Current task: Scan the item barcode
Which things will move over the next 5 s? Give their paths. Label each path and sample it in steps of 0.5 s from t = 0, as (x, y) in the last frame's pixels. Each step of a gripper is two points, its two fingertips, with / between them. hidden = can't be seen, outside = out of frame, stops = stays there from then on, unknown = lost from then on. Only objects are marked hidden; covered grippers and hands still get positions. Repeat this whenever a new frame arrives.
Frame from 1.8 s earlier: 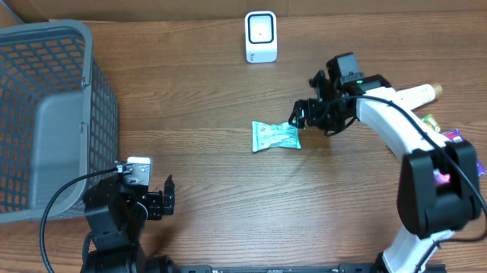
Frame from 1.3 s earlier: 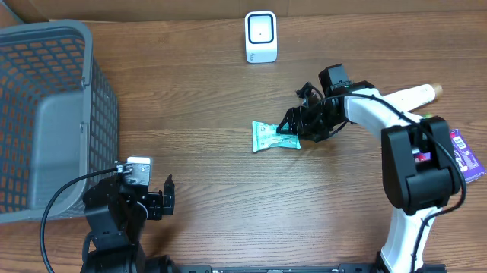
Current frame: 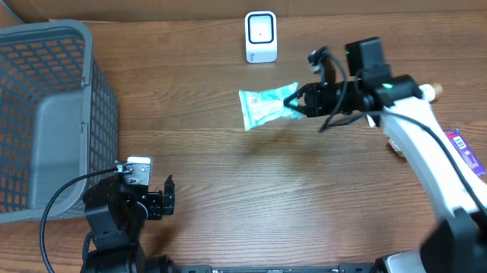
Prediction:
teal packet: (269, 105) (293, 86) (310, 6) hidden (270, 11) (267, 18) (269, 16) (270, 16) (265, 20) (368, 77) (399, 108)
robot's right gripper: (288, 102)/(288, 102) (312, 87)/(312, 87) (331, 5)/(331, 5) outside (267, 19)/(268, 19) (274, 26)/(274, 26) (274, 15)/(274, 15) (275, 17)/(275, 17) (292, 35)/(292, 35) (393, 90)/(393, 90) (419, 108)/(429, 125)

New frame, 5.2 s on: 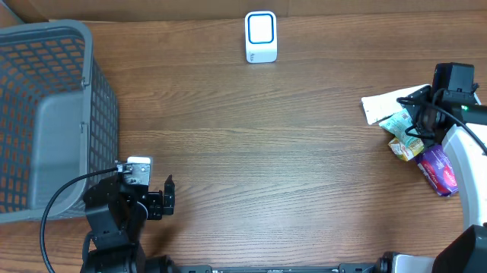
robot's left gripper: (124, 176)/(167, 178) (124, 176)/(167, 178) (124, 176)/(167, 178) (124, 176)/(167, 178) (124, 176)/(167, 178) (124, 176)/(167, 178) (124, 176)/(167, 178) (124, 176)/(167, 178) (124, 167)/(169, 171) (130, 143)/(177, 149) (144, 155)/(186, 161)
robot's right gripper: (411, 103)/(426, 129) (398, 93)/(433, 121) (396, 133)/(436, 158) (388, 115)/(435, 121) (366, 144)/(409, 140) (359, 153)/(399, 149) stops

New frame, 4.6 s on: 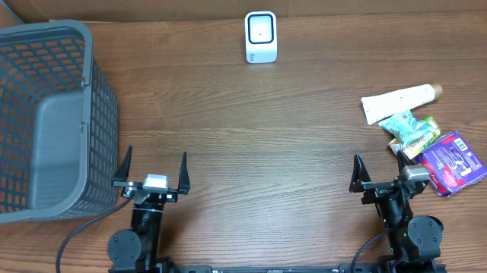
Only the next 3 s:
robot's left gripper: (134, 146)/(180, 152) (145, 156)/(186, 162) stops

